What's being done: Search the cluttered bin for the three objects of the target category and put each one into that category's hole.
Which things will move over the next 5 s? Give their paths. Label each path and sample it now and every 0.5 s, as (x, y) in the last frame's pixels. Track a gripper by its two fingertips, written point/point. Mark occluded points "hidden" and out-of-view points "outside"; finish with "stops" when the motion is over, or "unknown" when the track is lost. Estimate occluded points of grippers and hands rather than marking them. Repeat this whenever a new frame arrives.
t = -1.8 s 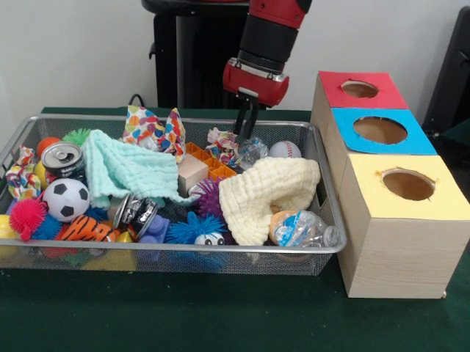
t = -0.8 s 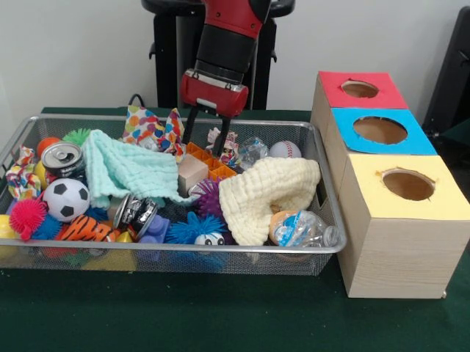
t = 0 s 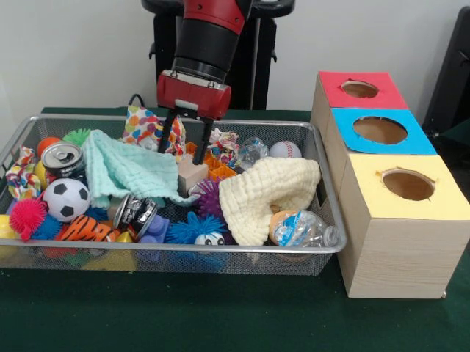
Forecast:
orange tiger toy: (88, 232) (88, 232) (88, 232) (88, 232) (88, 232) (88, 232) (90, 231) (95, 231) (98, 232) stops
black soda can: (64, 163) (64, 163) (64, 163) (64, 163) (64, 163) (63, 163) (60, 164) (52, 165) (50, 166) (36, 185) (25, 195)
small soccer ball: (66, 199) (66, 199) (66, 199) (66, 200) (68, 200) (67, 200) (62, 201) (54, 202) (53, 202) (66, 205) (70, 205)
pink spiky ball: (28, 216) (28, 216) (28, 216) (28, 216) (29, 216) (28, 217) (25, 219) (19, 223) (18, 224) (24, 222) (26, 221)
gripper: (185, 159)/(159, 152) (148, 161)/(120, 153) (124, 174)/(97, 166) (122, 195)/(94, 188) (123, 196)/(95, 190) (122, 196)/(94, 190) (117, 196)/(89, 191) (103, 204)/(75, 200) (110, 218)/(82, 216) (125, 227)/(96, 226) (158, 231)/(127, 232)

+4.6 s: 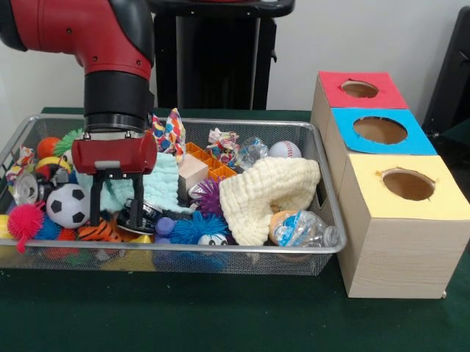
black soda can: (32, 189) (23, 197) (23, 197) (22, 197) (20, 197) stops
small soccer ball: (69, 205) (70, 205) (70, 205) (63, 203) (56, 201) (48, 191) stops
gripper: (126, 227)/(97, 227) (162, 232)/(132, 233) (173, 236)/(144, 237) (125, 218)/(96, 215) (105, 209)/(76, 204) (104, 221)/(76, 216) (108, 226)/(82, 221) (109, 233)/(82, 228) (110, 235)/(83, 230) stops

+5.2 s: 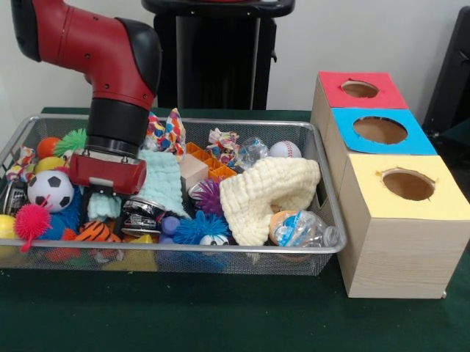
orange tiger toy: (96, 235) (94, 234) (93, 234) (103, 232) (104, 232) (102, 231) (104, 231) (105, 228) (106, 226) (103, 229) (102, 230)
crushed black can: (142, 217) (140, 218) (140, 218) (143, 222) (140, 225) (136, 225) (137, 225) (143, 223) (157, 221) (171, 223) (174, 223)
gripper: (109, 239)/(81, 234) (100, 242)/(100, 242) (101, 242)/(101, 242) (117, 245)/(90, 241) (118, 245)/(90, 241) (105, 244)/(105, 244) (107, 243)/(107, 243) (108, 238)/(108, 238) (119, 217)/(119, 217) (123, 187)/(123, 187) (130, 181)/(96, 172)

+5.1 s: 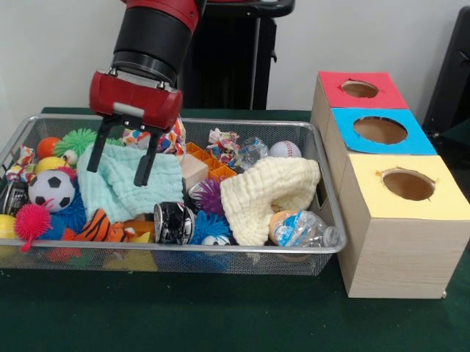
pink spiky ball: (32, 221) (32, 221) (32, 221) (32, 221) (32, 221) (32, 221) (32, 221) (32, 221) (33, 221) (38, 221) (44, 221)
gripper: (129, 181)/(95, 172) (114, 180)/(80, 170) (101, 189)/(69, 180) (102, 199)/(72, 190) (113, 212)/(84, 205) (122, 230)/(92, 223) (123, 232)/(94, 225) (124, 232)/(95, 226) (125, 234)/(95, 228) (115, 234)/(86, 228) (113, 234)/(84, 228)

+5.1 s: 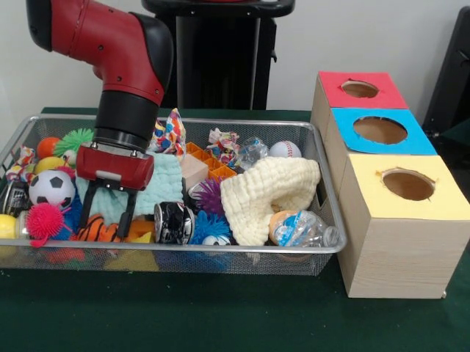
orange tiger toy: (98, 232) (101, 235) (98, 239) (98, 241) (101, 241) (101, 241) (103, 239) (108, 234) (115, 228) (106, 227) (105, 227)
pink spiky ball: (45, 221) (49, 221) (63, 222) (64, 223) (62, 222) (63, 222) (62, 222) (59, 221) stops
gripper: (113, 234)/(85, 228) (115, 243)/(86, 239) (109, 258)/(81, 256) (108, 260)/(80, 258) (100, 261)/(100, 261) (100, 261)/(100, 261) (101, 258)/(101, 258) (111, 243)/(111, 243) (138, 224)/(138, 224) (172, 208)/(172, 208) (182, 202)/(158, 198)

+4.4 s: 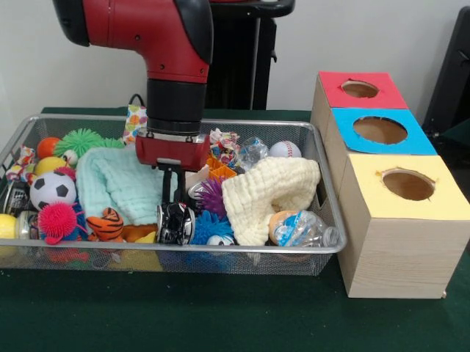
mint green cloth: (126, 185) (124, 183) (121, 182) (116, 177) (115, 175) (118, 178) stops
gripper: (172, 208)/(172, 208) (182, 202)/(157, 198) (178, 201)/(152, 197) (163, 192)/(138, 188) (148, 169)/(123, 163) (174, 164)/(148, 159) (199, 165)/(172, 160) (175, 165)/(149, 158) (159, 169)/(134, 162) (155, 186)/(130, 178) (142, 202)/(115, 194)

